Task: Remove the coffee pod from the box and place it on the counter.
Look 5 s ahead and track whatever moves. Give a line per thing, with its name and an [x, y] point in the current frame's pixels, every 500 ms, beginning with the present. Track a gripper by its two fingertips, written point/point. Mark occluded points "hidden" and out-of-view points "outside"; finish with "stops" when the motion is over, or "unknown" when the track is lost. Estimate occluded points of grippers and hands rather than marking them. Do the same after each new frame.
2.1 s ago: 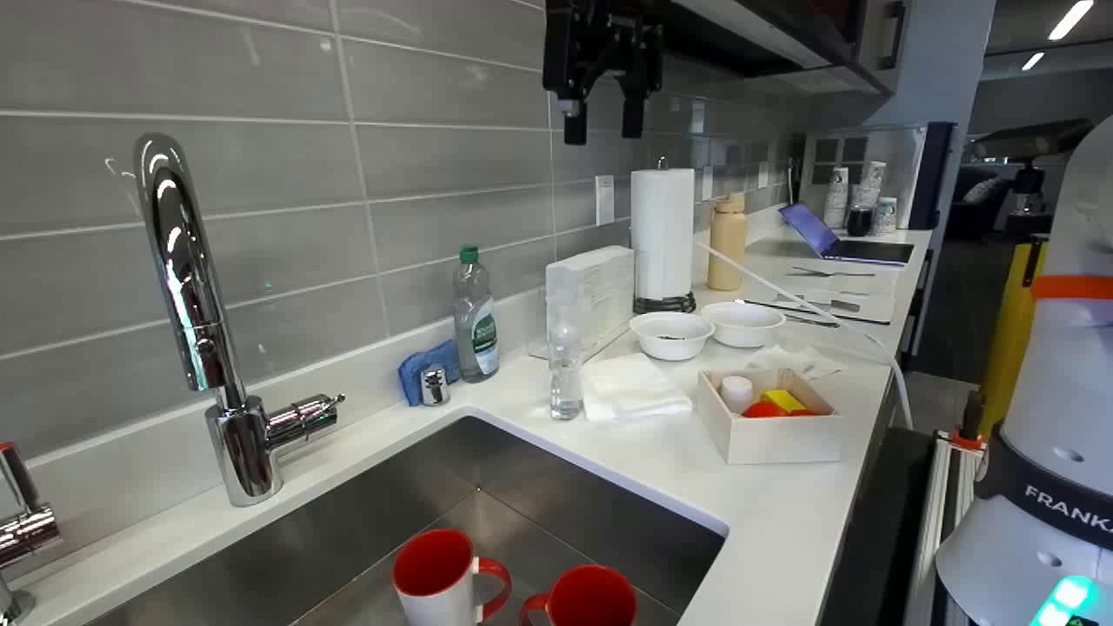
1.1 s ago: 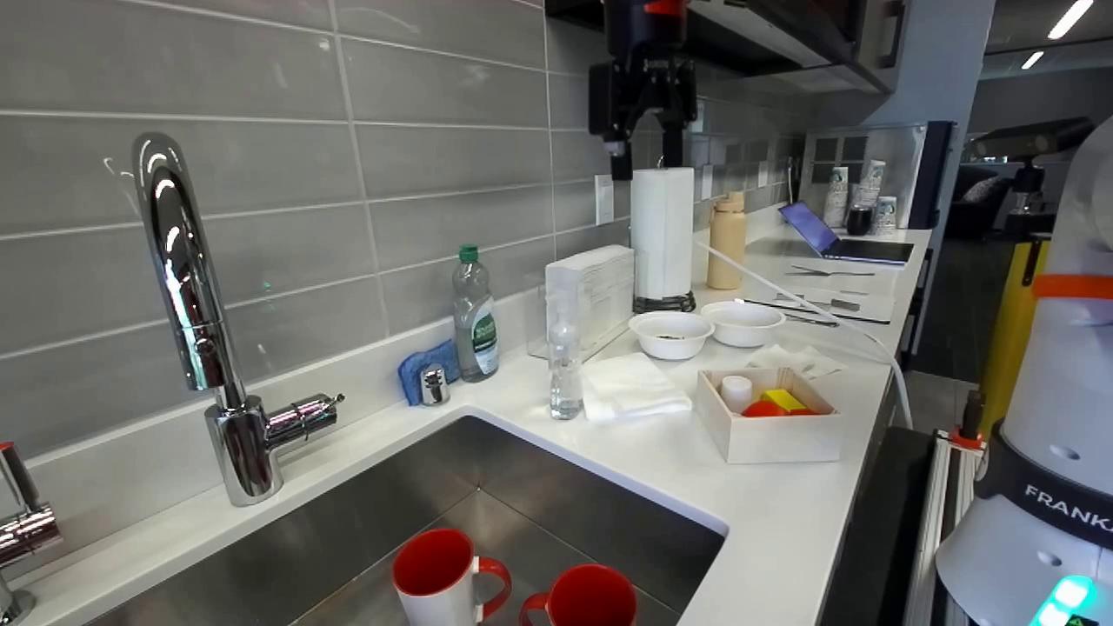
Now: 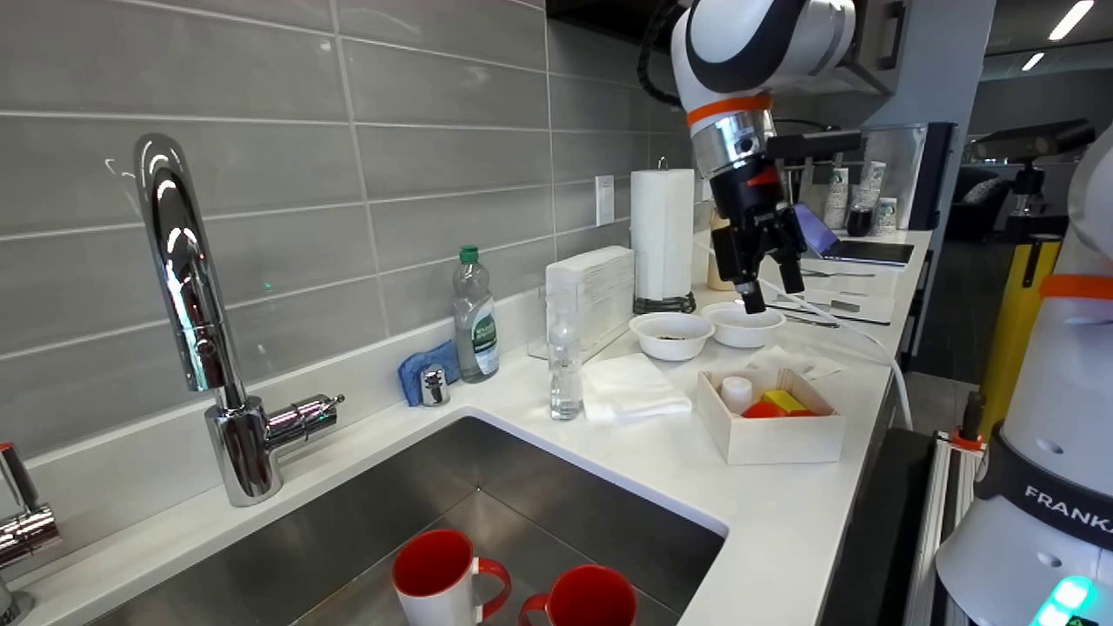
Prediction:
gripper: [794, 291]/[759, 311] [772, 318]/[741, 338] [756, 338]/[729, 359] [755, 355]/[730, 375] [754, 369]/[735, 387] [749, 371]/[731, 389] [742, 377]/[727, 393] [740, 379]/[724, 398] [735, 370]/[720, 388] [743, 361]/[726, 378] [753, 367]/[735, 384]

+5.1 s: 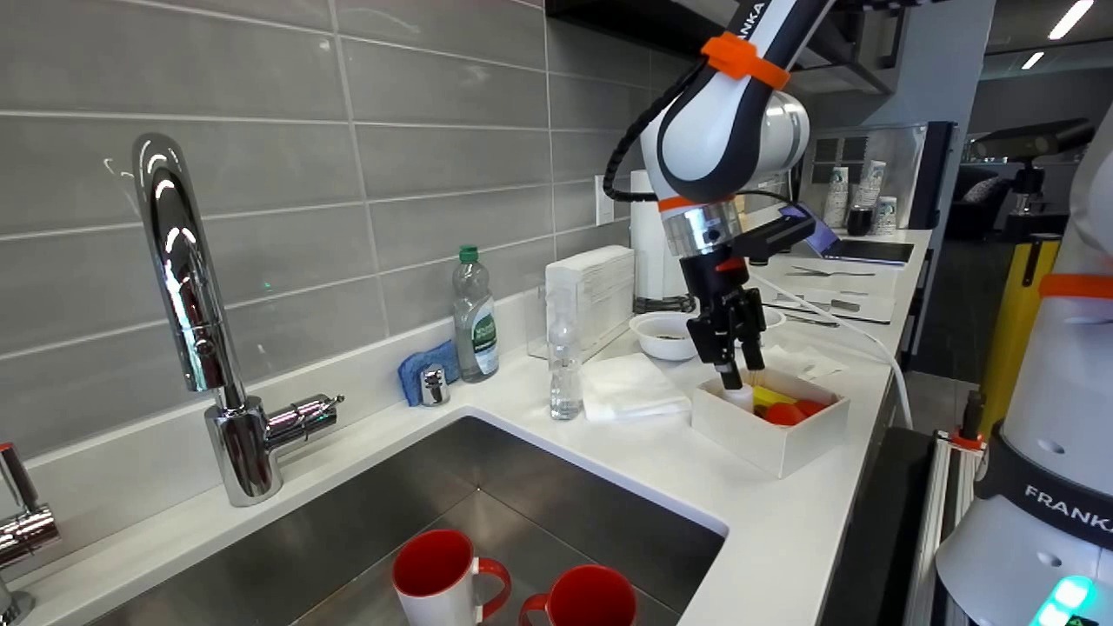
white coffee pod: [737, 400] [737, 400] [740, 398] [736, 397] [731, 375] [723, 345] [725, 330] [732, 341] [736, 353] stops
gripper: [755, 369]/[736, 386] [759, 383]/[741, 400] [750, 392]/[734, 409] [744, 396]/[733, 407] [740, 374]/[729, 384] [733, 342]/[720, 350] [734, 329]/[719, 334] [745, 342]/[728, 347] [747, 356]/[731, 361] [754, 346]/[713, 355] [737, 312]/[691, 321]

